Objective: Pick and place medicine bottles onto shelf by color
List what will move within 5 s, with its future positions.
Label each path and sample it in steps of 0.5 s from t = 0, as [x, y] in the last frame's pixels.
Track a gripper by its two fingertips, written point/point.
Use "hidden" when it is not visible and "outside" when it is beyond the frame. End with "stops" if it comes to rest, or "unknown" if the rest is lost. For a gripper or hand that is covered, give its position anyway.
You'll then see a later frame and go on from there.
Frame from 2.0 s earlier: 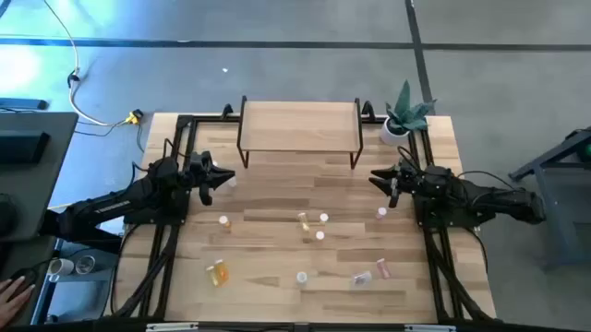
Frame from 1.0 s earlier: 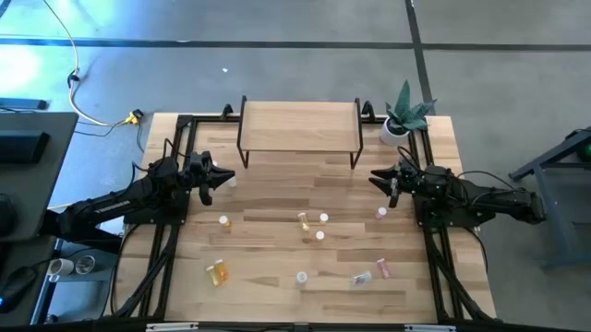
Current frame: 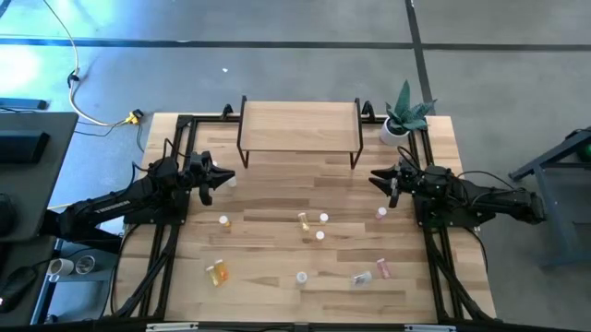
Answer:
robot's left gripper: [235, 174]/[235, 175] [235, 172]/[235, 173] [235, 172]/[235, 173] [235, 171]/[235, 174] [234, 166]/[233, 172] [229, 162]/[230, 170] [226, 162]/[230, 173] [225, 170]/[233, 179] [223, 171]/[232, 179] [223, 174]/[232, 183] [226, 176]/[232, 182]

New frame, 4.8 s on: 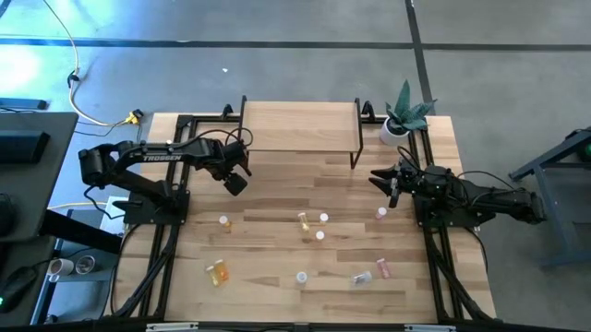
white medicine bottle: hidden hidden hidden hidden [238, 107] hidden hidden hidden [258, 111] stops
robot's left gripper: [225, 175]/[233, 182] [227, 178]/[232, 183] [225, 169]/[229, 175] [229, 143]/[233, 150] [233, 104]/[238, 111] [246, 83]/[253, 89] [250, 107]/[256, 112] [254, 109]/[260, 114] [252, 108]/[259, 111] [253, 109]/[260, 113] [253, 110]/[264, 115]

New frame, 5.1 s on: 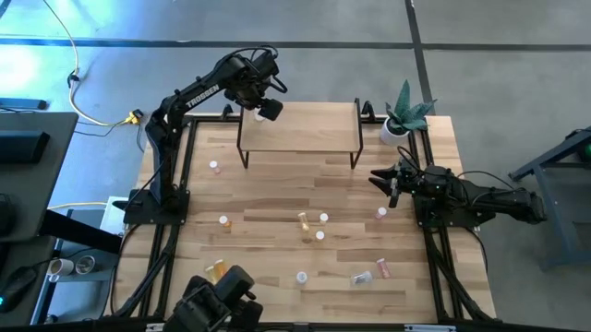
robot's left gripper: [252, 109]/[264, 115] [246, 100]/[258, 106] [251, 108]/[261, 116] [262, 141]/[270, 149] [272, 170]/[278, 178] [263, 165]/[266, 174] [260, 168]/[262, 178] [261, 172]/[262, 182] stops
robot's right gripper: [368, 178]/[370, 172] [368, 178]/[370, 172] [368, 178]/[370, 172] [369, 176]/[370, 171] [384, 157]/[384, 151] [379, 160]/[380, 154] [370, 167]/[374, 159] [348, 185]/[351, 174] [330, 214]/[332, 202] [322, 222]/[325, 210] [321, 222]/[324, 210]

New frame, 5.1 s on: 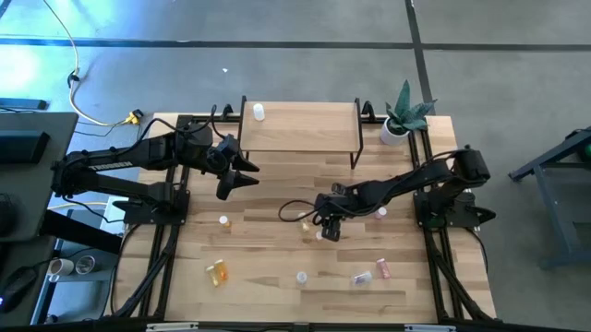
yellow medicine bottle with white cap: [323, 219] [323, 219] [321, 218] [325, 181] [341, 128] [354, 97] [349, 102] hidden hidden hidden [344, 112]
robot's left gripper: [259, 171]/[259, 182] [259, 171]/[259, 182] [259, 171]/[258, 182] [258, 168]/[257, 180] [256, 154]/[258, 165] [254, 147]/[257, 156] [254, 147]/[257, 155] [254, 147]/[257, 155] [254, 148]/[257, 156] [248, 148]/[253, 156] [233, 173]/[238, 182]
robot's right gripper: [321, 222]/[323, 210] [321, 220]/[323, 213] [320, 217]/[322, 212] [321, 178]/[324, 173] [341, 116]/[345, 111] [354, 86]/[358, 82] [346, 103]/[349, 98] [341, 112]/[343, 108] [340, 114]/[344, 107] [337, 104]/[342, 96] [338, 84]/[343, 76]

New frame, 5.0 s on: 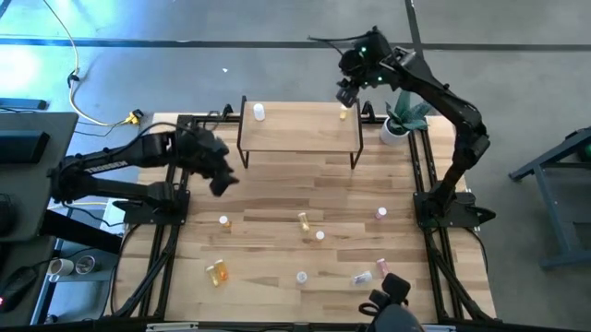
orange medicine bottle with white cap: [225, 222] [225, 222] [225, 222] [225, 222] [225, 222] [226, 222] [227, 221] [236, 211] [253, 185] hidden hidden
robot's left gripper: [233, 173]/[238, 182] [221, 199]/[224, 211] [217, 213]/[221, 225] [220, 213]/[224, 225] [221, 213]/[226, 225] [222, 214]/[226, 223] [224, 217]/[227, 223] [235, 212]/[238, 218] [253, 169]/[256, 175] [253, 110]/[257, 116] [272, 93]/[276, 99]

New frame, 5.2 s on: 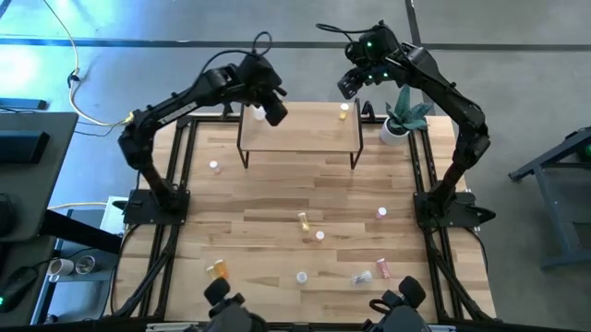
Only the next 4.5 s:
robot's left gripper: [276, 97]/[280, 103] [282, 107]/[286, 113] [283, 109]/[286, 114] [282, 108]/[286, 114] [284, 106]/[289, 113] [284, 100]/[289, 107] [271, 92]/[277, 99] [256, 113]/[262, 120] [257, 137]/[262, 143] [259, 150]/[263, 157]
robot's right gripper: [344, 79]/[351, 73] [344, 79]/[352, 73] [344, 79]/[352, 73] [344, 79]/[352, 73] [344, 79]/[352, 73] [344, 79]/[352, 73] [352, 84]/[358, 77] [357, 105]/[362, 98] [371, 142]/[377, 137] [380, 173]/[387, 171]

